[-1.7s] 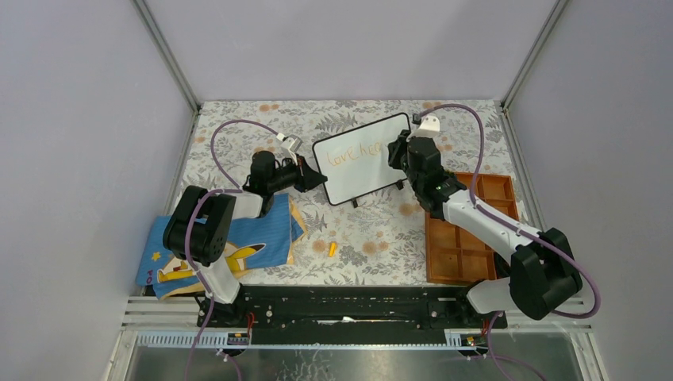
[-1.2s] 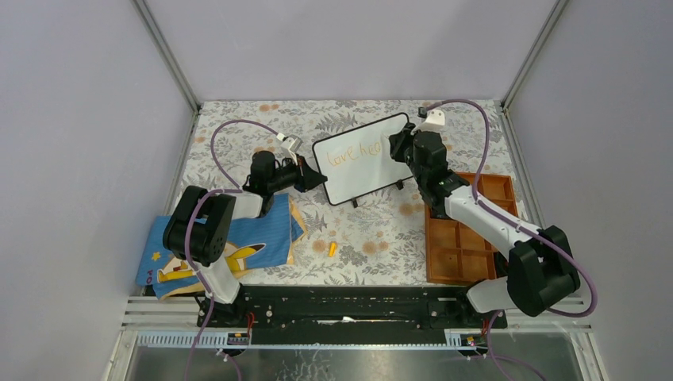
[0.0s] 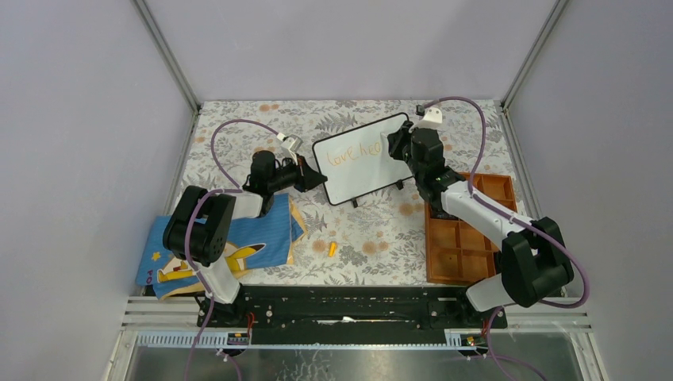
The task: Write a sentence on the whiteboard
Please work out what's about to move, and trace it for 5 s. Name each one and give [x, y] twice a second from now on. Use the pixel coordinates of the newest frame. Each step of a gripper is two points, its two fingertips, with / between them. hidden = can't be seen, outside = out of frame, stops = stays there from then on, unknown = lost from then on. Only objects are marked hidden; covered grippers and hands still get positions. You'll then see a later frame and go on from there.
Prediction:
robot's right gripper: [391, 136]/[393, 136] [391, 141]/[393, 141] [393, 148]/[395, 149] [396, 152]/[398, 152] [404, 145]/[406, 146] [400, 140]/[403, 141] [398, 138]/[401, 139] [397, 139]/[399, 140] stops

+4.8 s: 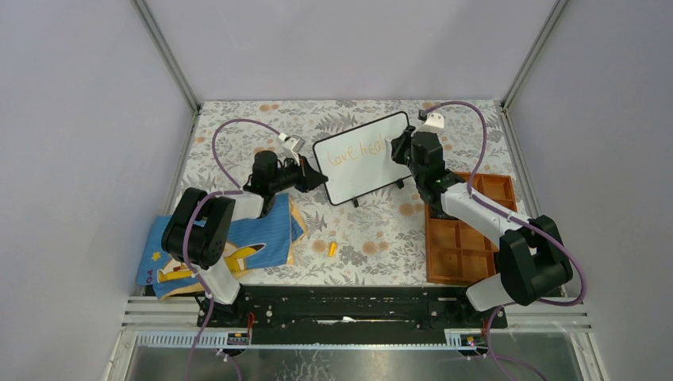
white marker pen: [395, 146] [395, 149] [400, 152] [398, 154] [401, 156] [395, 164] [376, 184] [364, 192] stops
robot's right gripper: [394, 141]/[397, 142] [394, 145]/[396, 146] [399, 148]/[401, 148] [397, 151]/[400, 151] [392, 152]/[394, 153] [407, 147]/[409, 147] [369, 187]/[372, 186] [360, 188]/[363, 187] stops

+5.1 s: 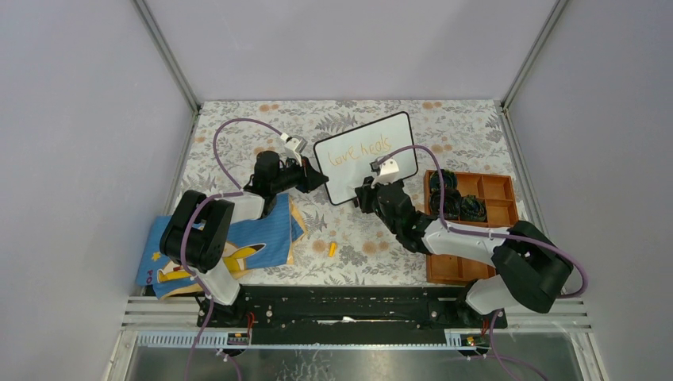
white marker pen: [360, 193] [360, 193] [359, 191] [358, 190] [357, 192] [357, 193] [357, 188] [357, 187] [358, 189] [363, 191] [368, 181]
robot's right gripper: [357, 188]/[360, 188] [359, 189]/[361, 188] [357, 185]/[360, 185] [356, 185]/[358, 184] [353, 189]/[356, 189] [358, 194]/[360, 193] [356, 184]/[359, 184] [356, 183]/[359, 182] [356, 186]/[359, 186] [361, 187]/[364, 187] [365, 176]/[368, 175]

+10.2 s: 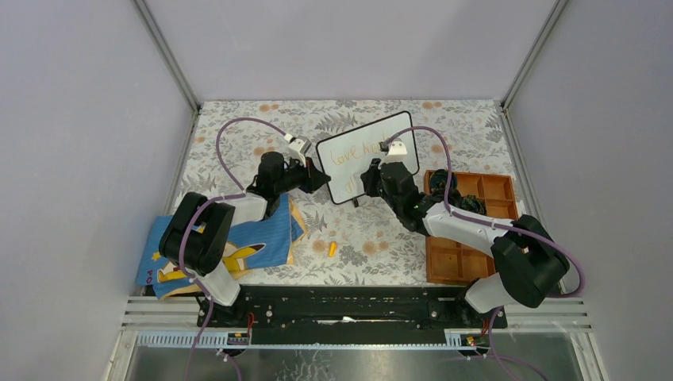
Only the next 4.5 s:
white marker pen: [365, 179] [366, 183] [367, 187] [369, 189] [374, 188] [379, 190] [380, 194] [377, 191] stops
robot's right gripper: [363, 175]/[366, 175] [364, 177]/[367, 177] [366, 184]/[368, 184] [367, 187]/[370, 187] [372, 187]/[374, 187] [382, 191]/[384, 191] [379, 191]/[381, 191] [375, 187]/[377, 187] stops

